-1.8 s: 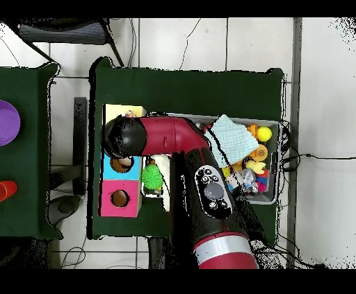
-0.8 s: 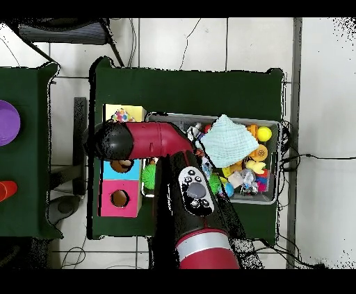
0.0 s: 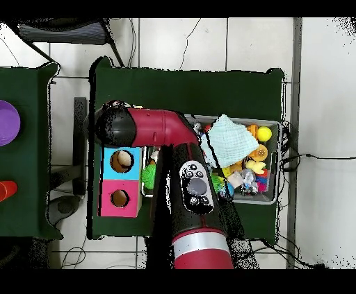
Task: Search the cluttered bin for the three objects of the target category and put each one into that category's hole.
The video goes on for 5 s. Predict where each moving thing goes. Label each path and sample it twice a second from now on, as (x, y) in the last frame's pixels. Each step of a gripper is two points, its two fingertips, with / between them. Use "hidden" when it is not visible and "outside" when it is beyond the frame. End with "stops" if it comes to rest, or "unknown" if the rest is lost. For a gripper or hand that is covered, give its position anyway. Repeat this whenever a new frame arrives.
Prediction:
multicolored polka-dot plush toy: (118, 112) (125, 110) (131, 112) (130, 113) (129, 114) (129, 114) (127, 115) (124, 116) (123, 119) stops
gripper: (125, 114)/(125, 114) (136, 112)/(136, 112) (143, 121)/(143, 121) (143, 121)/(143, 121) (142, 121)/(142, 121) (137, 124)/(137, 124) (122, 129)/(122, 129) (119, 128)/(119, 128) (125, 126)/(125, 126) (128, 126)/(128, 126) (130, 126)/(130, 126)

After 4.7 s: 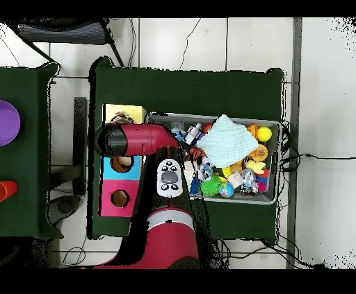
gripper: (129, 125)/(129, 125) (129, 126)/(129, 126) (129, 130)/(129, 130) (140, 137)/(140, 137) (149, 129)/(149, 129) (142, 116)/(142, 116) (137, 122)/(137, 122) (133, 126)/(133, 126) stops

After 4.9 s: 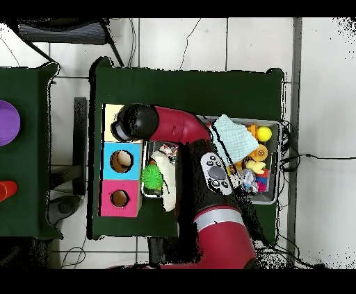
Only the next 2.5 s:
gripper: (132, 125)/(132, 125) (126, 124)/(126, 124) (110, 123)/(110, 123) (108, 123)/(108, 123) (125, 115)/(125, 115) (131, 110)/(131, 110)

